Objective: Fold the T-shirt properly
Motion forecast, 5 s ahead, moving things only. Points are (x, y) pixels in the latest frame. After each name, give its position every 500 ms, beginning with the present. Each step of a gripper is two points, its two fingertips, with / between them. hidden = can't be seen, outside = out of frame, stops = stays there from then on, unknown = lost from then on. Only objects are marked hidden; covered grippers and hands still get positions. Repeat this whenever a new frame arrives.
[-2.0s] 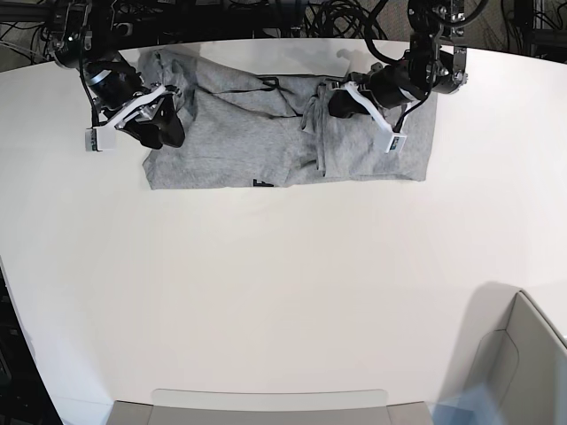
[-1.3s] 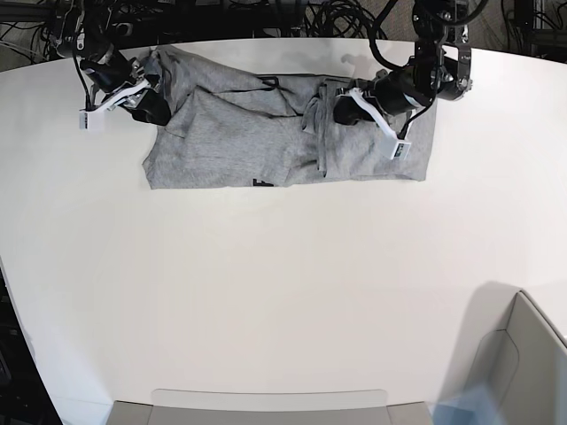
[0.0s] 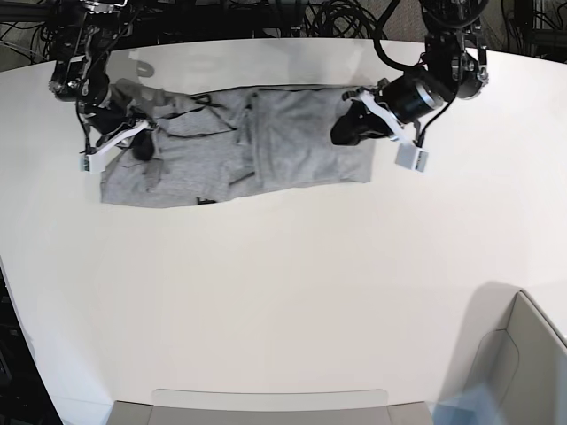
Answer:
grey printed T-shirt: (236, 144) (248, 152) (261, 159) (263, 155) (264, 155) (266, 152) (268, 150) (269, 150) (270, 151) (270, 152) (279, 164)
robot's left gripper: (332, 129)/(330, 129) (418, 133)/(417, 133) (439, 131)/(438, 131) (438, 125)/(436, 125) (437, 119)/(436, 119) (436, 119)/(435, 119) (436, 120)/(435, 121) (435, 120)/(434, 121) (371, 148)/(370, 148) (273, 86)/(272, 85) (328, 116)/(328, 116)
robot's right gripper: (152, 154)/(148, 154) (138, 182)/(133, 182) (242, 193)/(238, 195) (287, 158)/(273, 168) (328, 162)/(314, 177) (248, 196)/(248, 196) (258, 173)/(258, 174) (313, 219)/(313, 219) (204, 221)/(204, 222) (153, 172)/(152, 173) (197, 154)/(196, 154)

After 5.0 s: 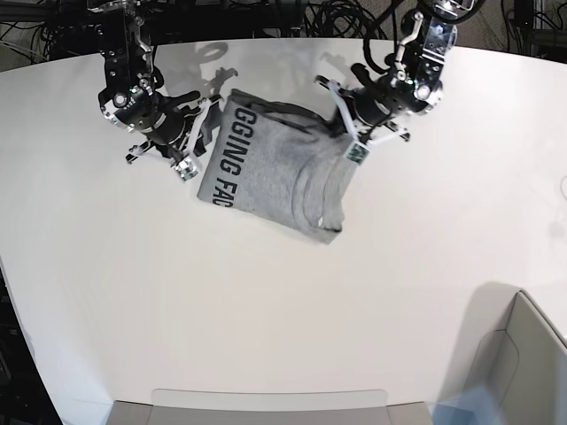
grey printed T-shirt: (279, 164) (293, 173) (293, 173) (312, 207) (333, 226) (338, 228) (357, 237) (437, 224) stops
robot's left gripper: (328, 116)/(328, 116) (388, 201)/(388, 201) (257, 123)/(257, 122) (287, 120)/(287, 120) (350, 143)/(349, 143) (327, 228)/(326, 228) (359, 223)/(359, 223) (427, 216)/(427, 216) (448, 219)/(448, 219) (459, 118)/(459, 118) (453, 6)/(452, 6)
robot's right gripper: (197, 154)/(196, 154) (182, 151)/(181, 152) (101, 167)/(100, 167) (101, 166)/(101, 166) (103, 160)/(102, 160) (113, 143)/(112, 143) (113, 141)/(112, 141) (142, 142)/(141, 142) (170, 143)/(169, 143) (189, 22)/(189, 22) outside

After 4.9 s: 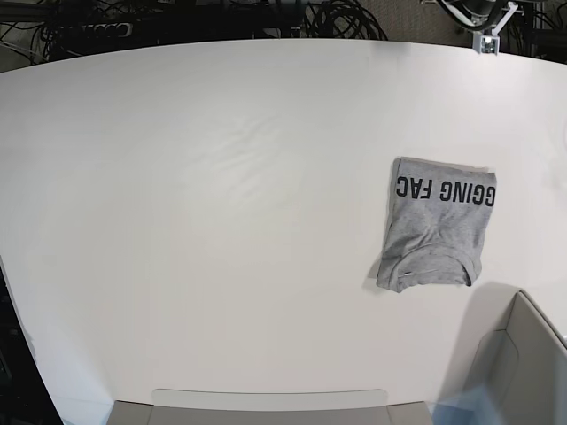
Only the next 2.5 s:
robot's left gripper: (453, 26)/(453, 26) outside outside outside outside outside

